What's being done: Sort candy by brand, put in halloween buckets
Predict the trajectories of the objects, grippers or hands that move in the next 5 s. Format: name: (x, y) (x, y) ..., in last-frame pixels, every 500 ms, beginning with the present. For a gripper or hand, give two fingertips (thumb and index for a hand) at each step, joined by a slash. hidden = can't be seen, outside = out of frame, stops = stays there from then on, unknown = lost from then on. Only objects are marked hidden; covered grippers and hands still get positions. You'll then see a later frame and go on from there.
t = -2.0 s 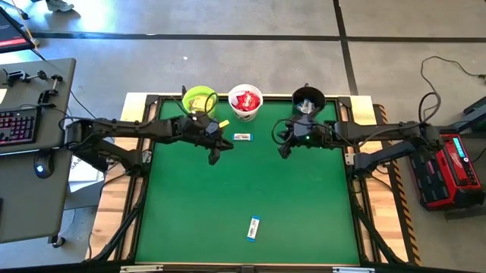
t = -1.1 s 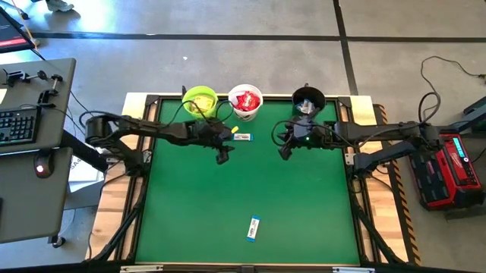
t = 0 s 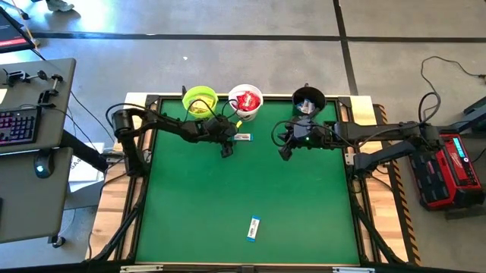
blue and white candy bar: (242, 137) (245, 142) (248, 147) (251, 152) (253, 155) (255, 156) (256, 156) hidden hidden hidden hidden
robot's left gripper: (233, 134)/(235, 142) (235, 139)/(236, 140) (237, 143)/(237, 143) (242, 152)/(242, 152) (245, 156)/(245, 156) (247, 158)/(247, 158) (249, 153)/(249, 154) (252, 142)/(251, 146) (253, 145)/(252, 150) (252, 145)/(252, 150) (250, 154)/(249, 160)
robot's right gripper: (278, 136)/(278, 136) (277, 137)/(277, 137) (274, 150)/(275, 148) (264, 160)/(267, 150) (257, 161)/(259, 150) (255, 160)/(256, 154) (256, 158)/(256, 157) (272, 136)/(273, 135) (306, 100)/(306, 100) (303, 103)/(304, 103) (304, 98)/(310, 97)

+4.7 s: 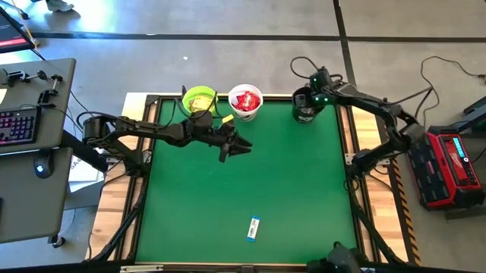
blue and white candy bar: (253, 228) (253, 228) (253, 228) (253, 228) (253, 228) (253, 228) (253, 228) (253, 228) (255, 228) (254, 220) (260, 210)
robot's left gripper: (252, 146)/(251, 151) (249, 162)/(248, 168) (247, 178)/(245, 185) (243, 183)/(242, 191) (240, 196)/(242, 205) (247, 211)/(253, 218) (249, 216)/(257, 221) (251, 218)/(259, 223) (256, 219)/(259, 222) (260, 214)/(260, 214) (265, 201)/(265, 201)
robot's right gripper: (304, 103)/(307, 102) (304, 99)/(310, 97) (307, 120)/(307, 120) (293, 149)/(293, 149) (293, 161)/(293, 161) (294, 165)/(294, 165) stops

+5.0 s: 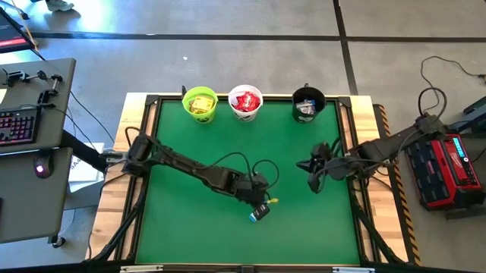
blue and white candy bar: (260, 210) (259, 205) (258, 202) (259, 202) (260, 202) (259, 202) (258, 204) (260, 202) (271, 180) (278, 139) (281, 105)
robot's left gripper: (265, 201)/(265, 201) (262, 202)/(264, 207) (257, 203)/(264, 213) (255, 205)/(261, 215) (257, 206)/(263, 216) (255, 206)/(260, 215) (256, 207)/(257, 209) (259, 205)/(259, 205) (268, 185)/(268, 185) (279, 127)/(279, 127) (278, 104)/(278, 104)
robot's right gripper: (297, 165)/(297, 165) (297, 174)/(297, 174) (296, 174)/(296, 174) (296, 173)/(297, 173) (297, 172)/(297, 172) (297, 173)/(297, 173) (297, 173)/(297, 173) (297, 174)/(297, 174) (296, 172)/(296, 172) (295, 156)/(295, 156) (290, 118)/(292, 118)

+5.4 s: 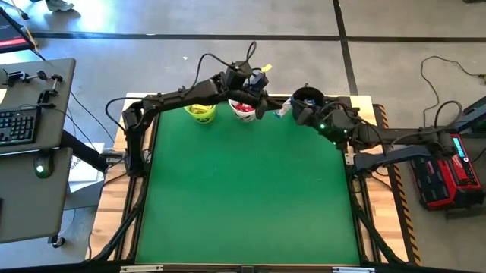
blue and white candy bar: (285, 107) (291, 102) (297, 96) hidden hidden hidden (304, 105) stops
robot's left gripper: (281, 106)/(281, 106) (282, 108)/(282, 108) (283, 102)/(284, 105) (283, 98)/(284, 102) (284, 94)/(285, 97) (283, 93)/(284, 96) (286, 99)/(286, 99) (276, 103)/(276, 103) (244, 114)/(244, 114) (226, 123)/(226, 123) (211, 133)/(211, 133)
robot's right gripper: (291, 100)/(295, 101) (287, 99)/(288, 99) (296, 88)/(296, 88) (312, 83)/(312, 83) (311, 91)/(311, 91) (306, 95)/(313, 95) (309, 96)/(311, 96) (301, 99)/(301, 99) (284, 116)/(284, 116) (285, 129)/(285, 129) (296, 137)/(296, 137)

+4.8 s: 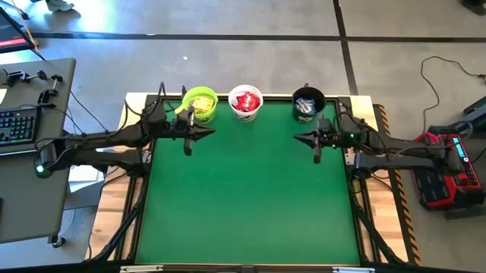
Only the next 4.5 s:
gloved hand: outside outside outside outside outside outside outside (2, 212)/(11, 198) (23, 170)/(30, 160) (27, 162)/(35, 152)
robot's left gripper: (216, 130)/(216, 130) (204, 135)/(204, 135) (197, 139)/(197, 139) (190, 141)/(190, 141) (190, 137)/(190, 137) stops
robot's right gripper: (293, 136)/(293, 136) (300, 139)/(300, 139) (304, 142)/(304, 142) (306, 145)/(306, 145) (306, 143)/(306, 143) (309, 134)/(309, 134) stops

